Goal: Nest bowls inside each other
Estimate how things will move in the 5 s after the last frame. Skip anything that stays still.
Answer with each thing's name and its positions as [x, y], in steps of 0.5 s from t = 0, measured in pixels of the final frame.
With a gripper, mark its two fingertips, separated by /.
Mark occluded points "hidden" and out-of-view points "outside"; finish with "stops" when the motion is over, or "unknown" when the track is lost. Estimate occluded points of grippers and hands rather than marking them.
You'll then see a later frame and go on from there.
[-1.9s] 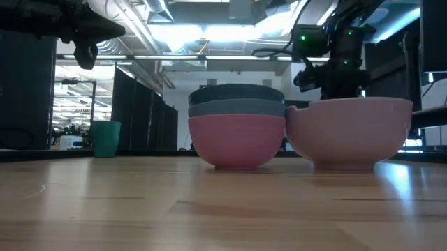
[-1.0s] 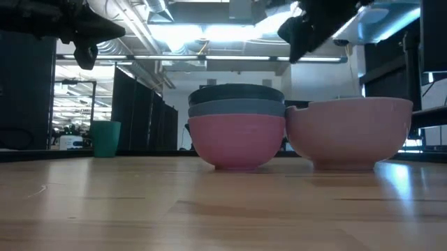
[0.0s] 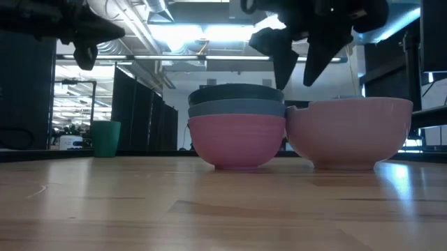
small bright pink bowl: [237, 142] [236, 142] [235, 142] [238, 141] [243, 140] [245, 124] [269, 91] [305, 82] [340, 92] hidden hidden
grey bowl: [237, 125] [236, 125] [235, 125] [238, 125] [243, 125] [245, 109] [269, 78] [305, 69] [339, 77] [353, 98] [358, 113]
dark teal bowl: [236, 111] [235, 111] [234, 111] [237, 112] [242, 112] [245, 98] [269, 67] [305, 58] [338, 66] [351, 86] [357, 102]
robot's right gripper: [304, 87]/[280, 89] [298, 101]/[274, 103] [293, 124]/[269, 123] [274, 126]/[268, 125] [271, 125]/[269, 125] [260, 100]/[258, 100] [278, 68]/[276, 68] [331, 44]/[329, 45] [373, 64]/[370, 64] [389, 97]/[386, 98] [396, 99]/[381, 100]

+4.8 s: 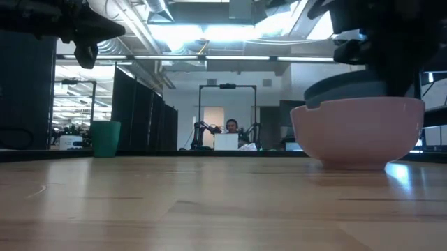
green cup: [105, 139] [105, 139] [105, 139] [105, 139] [105, 139] [105, 139] [105, 139] [105, 139] [104, 138] [105, 109] [97, 41]
robot's left gripper: [125, 31]/[125, 31] [125, 31]/[125, 31] [126, 27]/[126, 27] [119, 15]/[119, 15] [111, 59]/[116, 58] [111, 91]/[118, 93] [111, 104]/[116, 106] [106, 119]/[112, 121] [105, 130]/[107, 131] [116, 107]/[116, 107] [106, 24]/[106, 24]
robot's right gripper: [393, 100]/[384, 101] [387, 69]/[368, 74] [299, 28]/[293, 35] [273, 48]/[273, 52] [280, 80]/[276, 82] [278, 85]/[274, 88] [281, 83]/[277, 86] [284, 84]/[280, 87] [284, 84]/[279, 87] [283, 85]/[280, 88] [280, 79]/[279, 83]

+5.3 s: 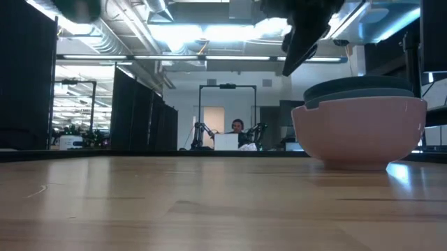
robot's right gripper: [287, 68]/[284, 74] [327, 48]/[318, 56] [338, 36]/[328, 46] [340, 36]/[330, 46] stops

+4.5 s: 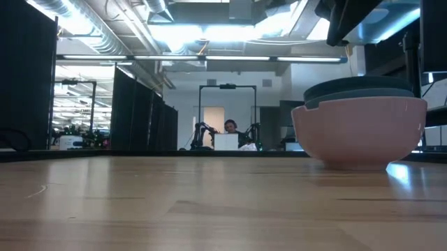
green cup: hidden hidden hidden [117, 79] [158, 99] [191, 115] stops
red cup: hidden hidden hidden [113, 107] [156, 122] [190, 133] stops
robot's left gripper: outside outside outside [140, 73]/[139, 73] [191, 87]/[191, 87] [188, 114]/[188, 114] [184, 111]/[182, 110] [195, 82]/[191, 79] [208, 27]/[206, 22] outside outside
robot's right gripper: [342, 34]/[330, 44] [342, 34]/[331, 44] [342, 28]/[331, 38] outside outside outside outside outside outside outside outside

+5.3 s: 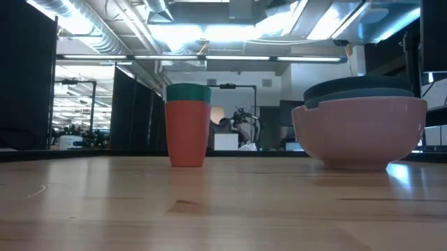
robot's left gripper: outside outside outside outside [109, 17]/[109, 17] outside [89, 25]/[89, 25] [113, 55]/[113, 55] [121, 66]/[121, 66] stops
robot's right gripper: outside outside outside [367, 1]/[367, 1] [360, 32]/[360, 32] [360, 29]/[360, 29] [361, 29]/[361, 29] [361, 32]/[361, 32] [361, 37]/[361, 37] [362, 29]/[362, 29] [356, 35]/[356, 35]

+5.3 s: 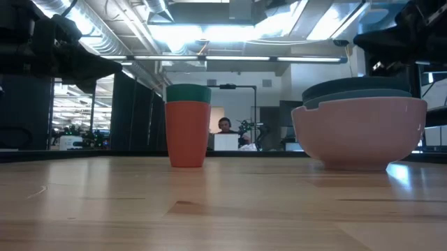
robot's right gripper: [355, 40]/[355, 40] [354, 59]/[354, 59] stops

